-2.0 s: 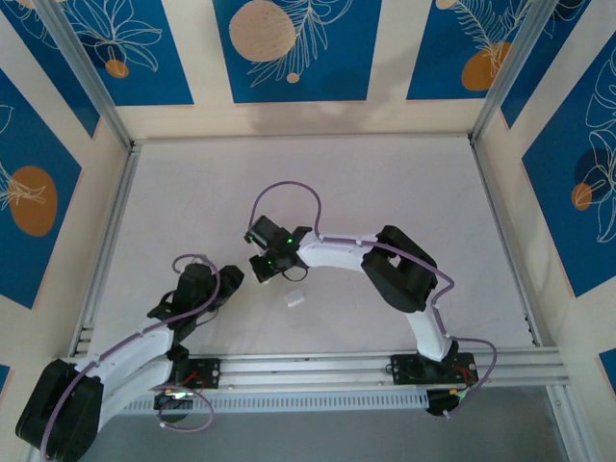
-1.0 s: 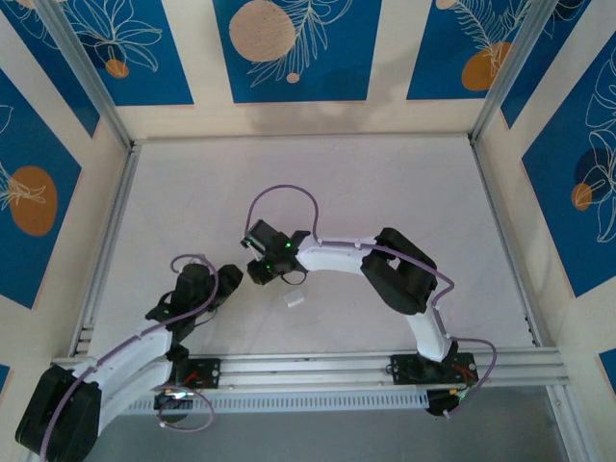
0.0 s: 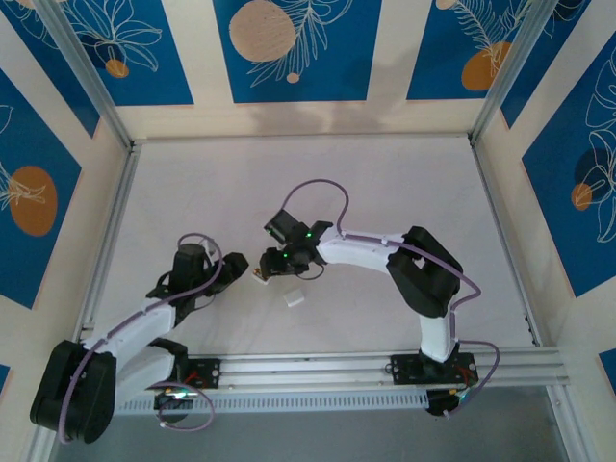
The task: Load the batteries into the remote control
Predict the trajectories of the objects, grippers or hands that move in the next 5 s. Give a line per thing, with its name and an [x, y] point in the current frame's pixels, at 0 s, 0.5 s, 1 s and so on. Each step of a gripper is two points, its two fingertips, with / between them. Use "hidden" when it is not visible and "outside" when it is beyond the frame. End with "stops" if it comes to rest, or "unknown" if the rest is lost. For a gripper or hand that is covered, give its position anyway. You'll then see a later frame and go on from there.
robot's right gripper: [266, 271]/[281, 269] [260, 274]/[282, 282] [250, 271]/[272, 283] [253, 270]/[274, 282] [254, 268]/[273, 280] [255, 269]/[272, 279] [255, 271]/[273, 280] [255, 273]/[273, 280] stops

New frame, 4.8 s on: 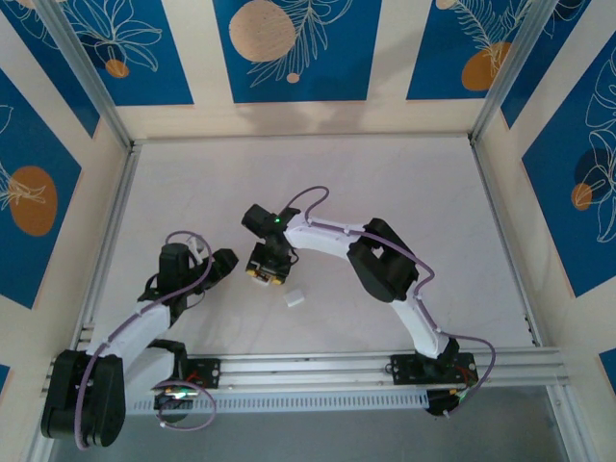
robot's left gripper: [224, 267]/[236, 256] [224, 267]/[236, 257] [224, 267]/[236, 257] [232, 275]/[241, 265] [240, 282]/[247, 274] [252, 275]/[256, 270] [256, 273]/[259, 269] [257, 275]/[263, 270] [255, 274]/[262, 269] [246, 273]/[247, 272] [250, 270]/[250, 270]
robot's right gripper: [255, 275]/[273, 281] [256, 275]/[274, 281] [250, 272]/[274, 280] [260, 265]/[282, 271] [263, 259]/[282, 266] [266, 260]/[284, 267] [266, 260]/[284, 266] [267, 262]/[284, 267] [268, 262]/[284, 268] [267, 270]/[284, 276] [263, 273]/[280, 278]

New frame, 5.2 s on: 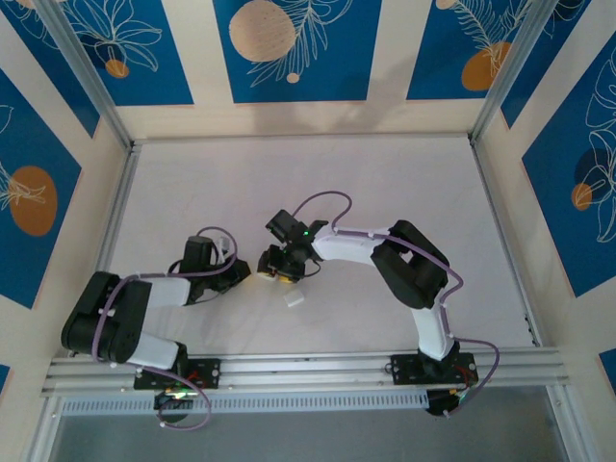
robot's left gripper: [251, 270]/[251, 270] [257, 271]/[257, 271] [258, 270]/[258, 270] [259, 270]/[259, 270] [259, 270]/[259, 270] [258, 270]/[259, 270] [258, 271]/[259, 270] [267, 273]/[267, 273] stops
robot's right gripper: [263, 273]/[280, 278] [263, 272]/[279, 277] [265, 273]/[279, 278] [265, 273]/[279, 278] [265, 272]/[280, 278] [266, 273]/[280, 278] [267, 272]/[281, 276] [273, 264]/[289, 269] [281, 261]/[295, 266] stops

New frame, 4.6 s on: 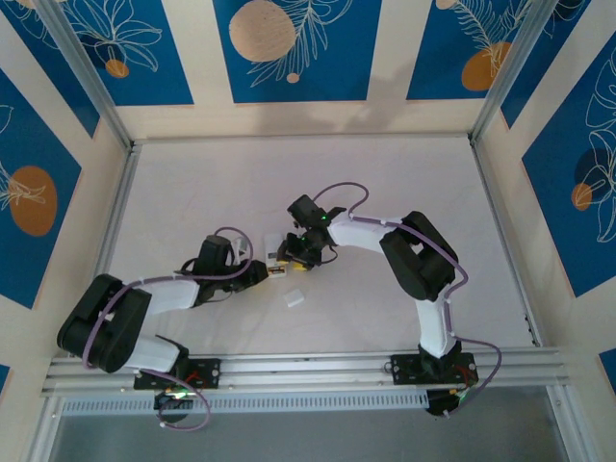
robot's left gripper: [263, 276]/[269, 273] [266, 275]/[272, 272] [274, 276]/[280, 273] [261, 265]/[272, 260] [236, 269]/[259, 258] [236, 270]/[259, 259] [236, 271]/[259, 260] [236, 273]/[259, 262] [237, 275]/[259, 264] [228, 277]/[252, 265] [223, 278]/[247, 265]
robot's right gripper: [282, 262]/[293, 266] [281, 260]/[293, 263] [287, 263]/[301, 267] [292, 290]/[312, 289] [287, 300]/[308, 293] [285, 304]/[305, 294] [289, 306]/[306, 297] [288, 302]/[303, 294] [290, 288]/[305, 281] [278, 268]/[293, 262] [280, 275]/[295, 268]

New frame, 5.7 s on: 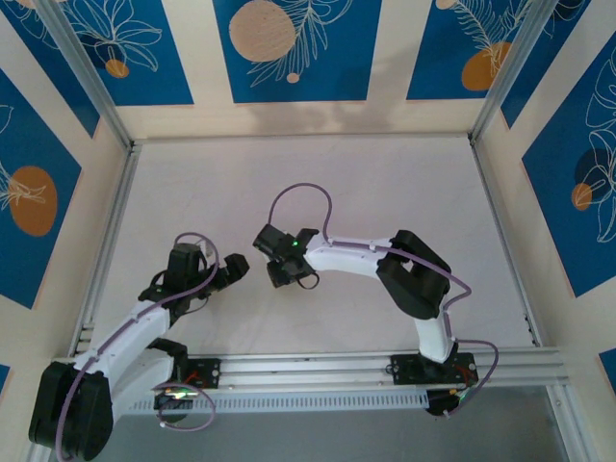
robot's left gripper: [221, 278]/[245, 264] [221, 278]/[245, 264] [221, 278]/[245, 264] [222, 278]/[245, 264] [222, 278]/[245, 264] [224, 278]/[247, 263] [240, 242]/[261, 230] [246, 235]/[267, 224] [247, 234]/[268, 224] [248, 234]/[269, 224] [252, 231]/[272, 221]
robot's right gripper: [280, 277]/[295, 270] [278, 277]/[293, 270] [276, 278]/[291, 271] [278, 278]/[293, 271] [276, 279]/[295, 271] [275, 274]/[297, 267] [283, 281]/[301, 284] [283, 274]/[296, 282] [280, 271]/[292, 280] [280, 270]/[290, 277] [281, 268]/[291, 273]

